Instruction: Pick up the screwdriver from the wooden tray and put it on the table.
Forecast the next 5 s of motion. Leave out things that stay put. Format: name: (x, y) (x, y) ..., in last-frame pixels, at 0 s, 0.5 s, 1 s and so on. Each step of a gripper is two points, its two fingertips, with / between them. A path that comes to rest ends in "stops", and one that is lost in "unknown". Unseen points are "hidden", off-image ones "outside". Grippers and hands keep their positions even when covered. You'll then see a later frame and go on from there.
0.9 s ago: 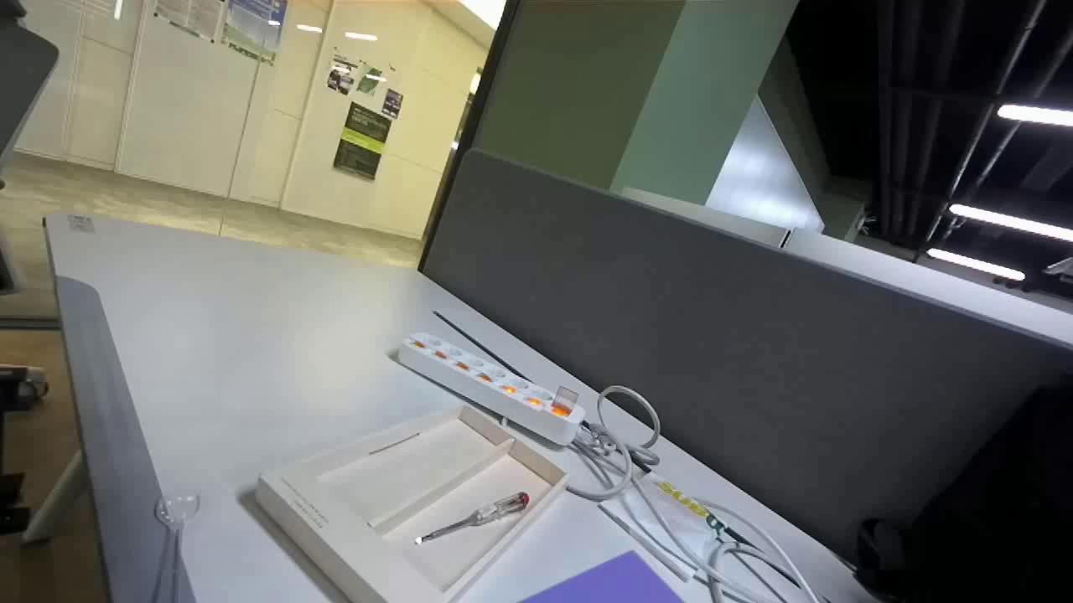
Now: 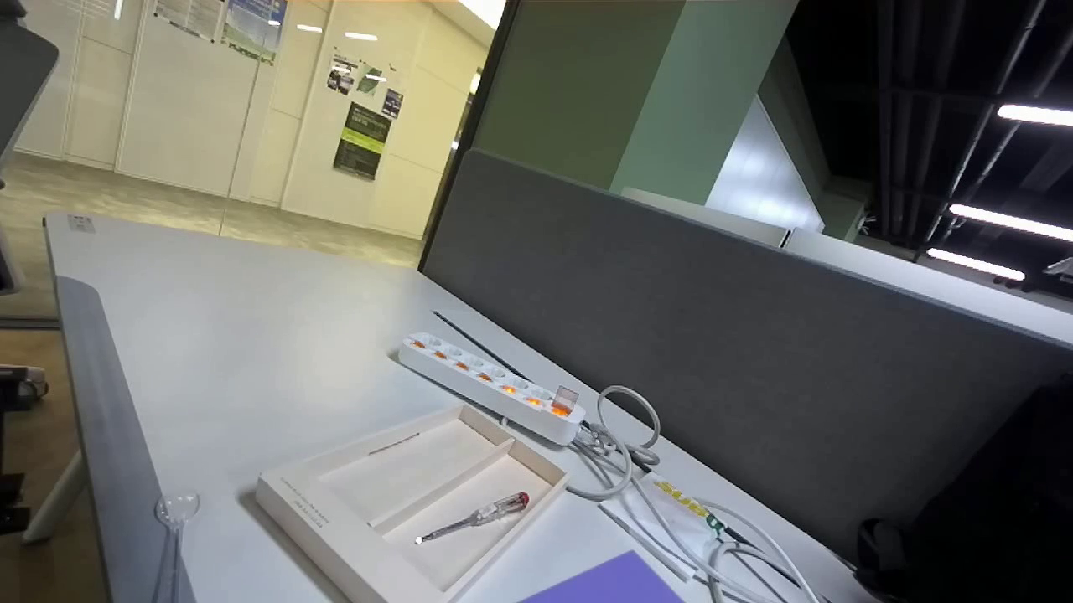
gripper: outside outside (746, 209)/(622, 175) (603, 322)/(537, 278) (604, 329)/(541, 285) (570, 388)/(547, 345) (531, 486)/(542, 439) (498, 506)/(508, 460) (509, 525)/(509, 474) (507, 534)/(501, 481) (507, 533)/(506, 480)

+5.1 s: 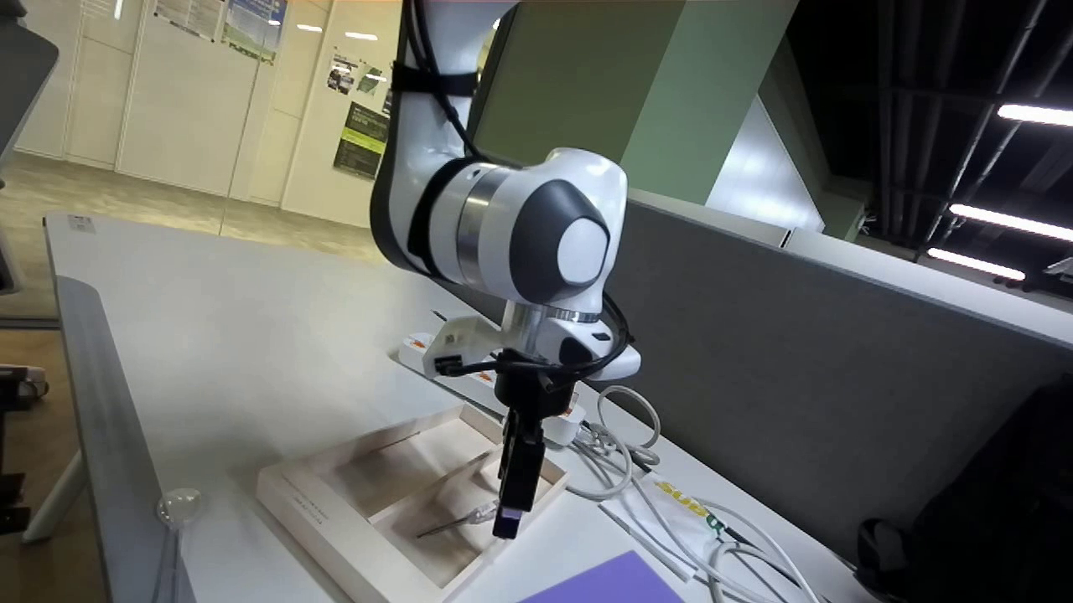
clear screwdriver with red cap: (474, 514) (476, 516) (478, 517) (480, 519) (483, 521) (491, 521) (515, 492) (574, 465) (632, 497) hidden hidden
light wooden tray: (414, 497) (414, 499) (416, 500) (418, 502) (421, 504) (430, 506) (418, 488) (381, 457) stops
gripper: (505, 531)/(506, 479) (489, 512)/(495, 466) (480, 521)/(490, 474) (479, 539)/(490, 486) (479, 552)/(490, 505) (490, 534)/(494, 515) (509, 505)/(510, 495) (568, 450)/(568, 441) (638, 539)/(639, 526) outside/(617, 601) outside

